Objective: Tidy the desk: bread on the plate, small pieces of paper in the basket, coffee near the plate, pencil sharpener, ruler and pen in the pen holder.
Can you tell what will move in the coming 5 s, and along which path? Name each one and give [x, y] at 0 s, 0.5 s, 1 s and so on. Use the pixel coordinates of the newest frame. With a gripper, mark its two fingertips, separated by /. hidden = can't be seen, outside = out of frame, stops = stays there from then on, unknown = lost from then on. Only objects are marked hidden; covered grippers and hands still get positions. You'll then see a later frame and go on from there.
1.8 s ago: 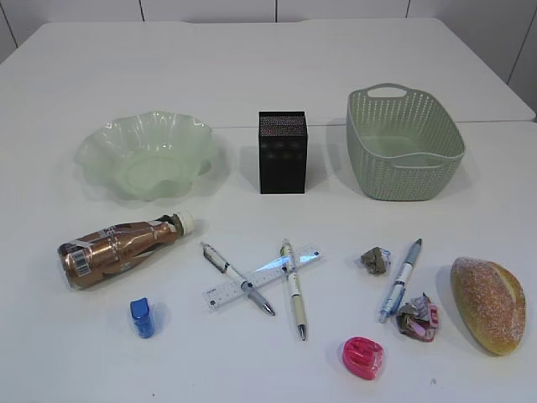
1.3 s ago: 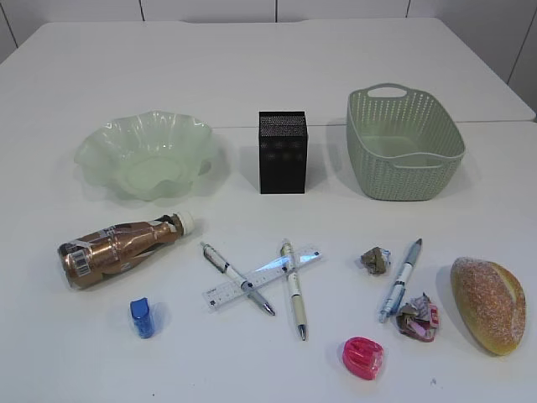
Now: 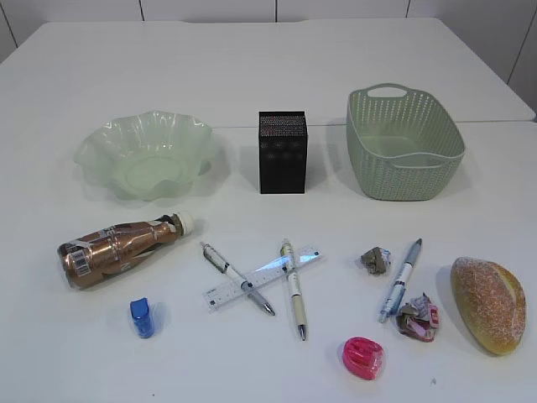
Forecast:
robot's right gripper: outside outside outside outside outside outside outside outside outside outside [505, 326]/outside

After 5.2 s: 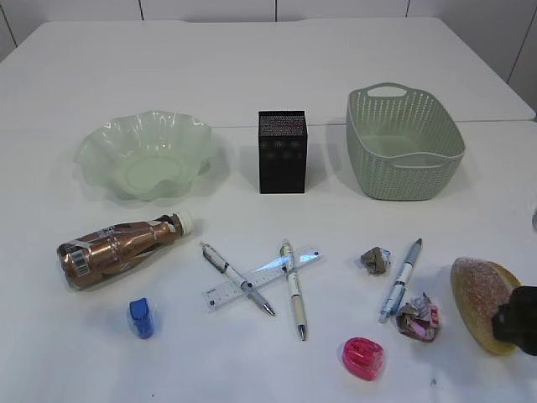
sugar-dusted bread roll: [488, 306] [488, 305] [485, 296] [485, 295] [481, 287] [467, 267] [454, 247] [418, 210] [378, 171] [348, 147] [332, 144]
robot's left gripper: outside outside outside outside outside outside outside outside [47, 175]/[32, 198] [124, 40]/[118, 44] [173, 56]/[169, 69]
robot's right gripper: [500, 333]/outside [483, 338]/[534, 339] [474, 332]/[523, 333] [484, 326]/[508, 327] [489, 313]/[512, 314] [512, 265]/[535, 265] [489, 282]/[509, 275] [435, 332]/[442, 316] [417, 295]/[421, 276] [387, 183]/[392, 173] [378, 181]/[383, 169]

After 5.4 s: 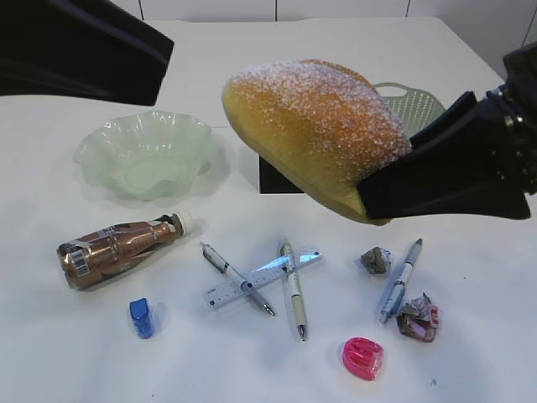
sugar-dusted bread roll: [319, 141] [316, 137] [325, 139] [309, 144] [298, 138] [296, 136] [293, 138] [290, 139] [287, 134] [285, 131] [271, 160]
robot's left gripper: [181, 50]/[177, 67] [212, 79]/[209, 101] [259, 85]/[264, 113] [263, 65]/[267, 94] [271, 76]/[271, 103] [276, 70]/[277, 91] [274, 82]/[275, 94] [272, 88]/[272, 95] [273, 85]/[274, 91] [271, 86]/[273, 93] [256, 114]/[256, 123]
robot's right gripper: [366, 204]/[369, 188] [363, 200]/[366, 185] [364, 204]/[367, 189] [348, 213]/[350, 196] [347, 203]/[349, 186] [346, 202]/[349, 185] [346, 202]/[348, 184] [345, 202]/[348, 185] [341, 207]/[347, 173] [341, 189]/[355, 156] [346, 154]/[353, 119]

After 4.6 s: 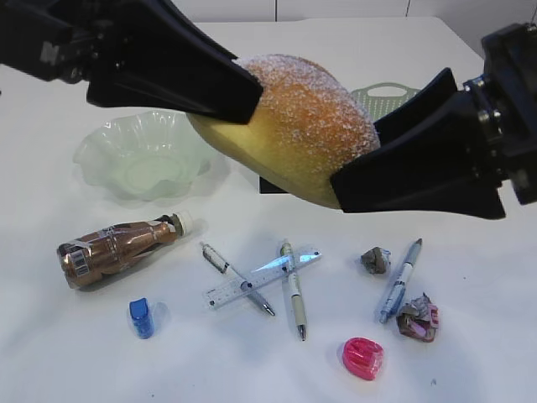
sugar-dusted bread roll: [284, 131] [268, 165] [255, 130] [226, 24] [215, 0] [211, 37] [148, 70] [133, 100] [120, 127] [127, 130] [144, 129]
robot's left gripper: [270, 87]/[272, 95] [255, 112]/[256, 122] [248, 75]/[255, 83] outside outside [196, 5]/[208, 12] [136, 42]/[148, 49] [122, 74]/[136, 78] [117, 99]/[131, 104] [124, 102]/[139, 106] [143, 109]/[157, 112]
robot's right gripper: [341, 190]/[354, 156] [343, 148]/[351, 115] [340, 64]/[350, 39] [340, 62]/[351, 36] [345, 72]/[357, 42] [374, 125]/[387, 87] [424, 163]/[449, 131] [434, 182]/[467, 157] [443, 175]/[479, 150] [434, 187]/[471, 165] [419, 195]/[454, 174]

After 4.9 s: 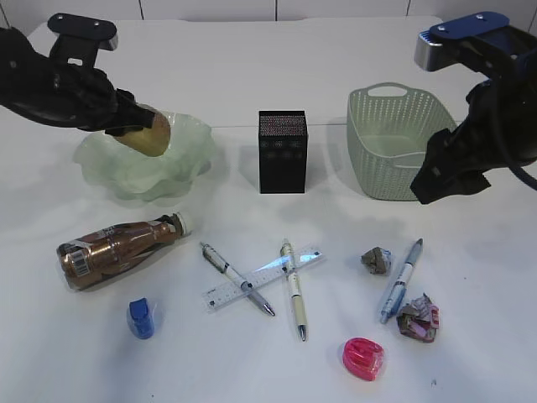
sugar-dusted bread roll: [142, 130] [153, 125] [157, 137] [155, 155] [151, 164] stops
robot's left gripper: [140, 110]/[154, 113] [151, 113]/[166, 116] [155, 128]/[171, 130] [150, 142]/[182, 147] [143, 123]/[180, 129] [115, 81]/[157, 87] [115, 87]/[160, 100] [78, 147]/[118, 159] [21, 145]/[59, 160] outside outside
robot's right gripper: [421, 195]/[456, 174] [412, 183]/[448, 163] [412, 179]/[448, 158] [410, 175]/[446, 154] [410, 176]/[446, 155] [408, 176]/[444, 155] [411, 186]/[446, 166] [424, 217]/[459, 196] [448, 236]/[483, 213] [513, 290]/outside [516, 327]/outside

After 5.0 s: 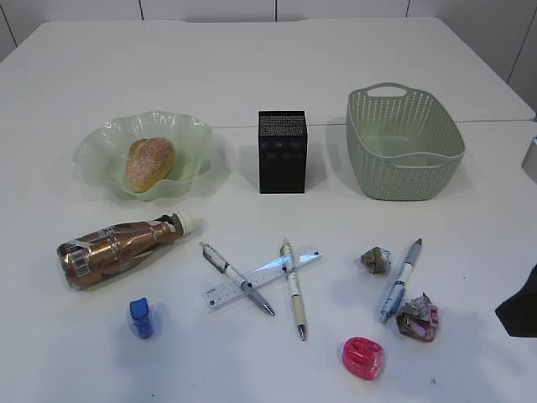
crumpled pink and brown paper: [418, 318] [418, 318] [418, 318] [418, 318] [418, 318] [418, 318] [417, 318] [413, 319] [411, 277] [409, 206] [407, 135]
robot's right gripper: [513, 326]/outside [460, 331]/[503, 314] [429, 333]/[471, 320] [401, 323]/[440, 310] [408, 325]/[440, 310] [406, 326]/[443, 309] [402, 334]/[439, 317] [412, 336]/[428, 329] [420, 283]/[422, 283] [411, 178]/[412, 178] [416, 120]/[418, 119]

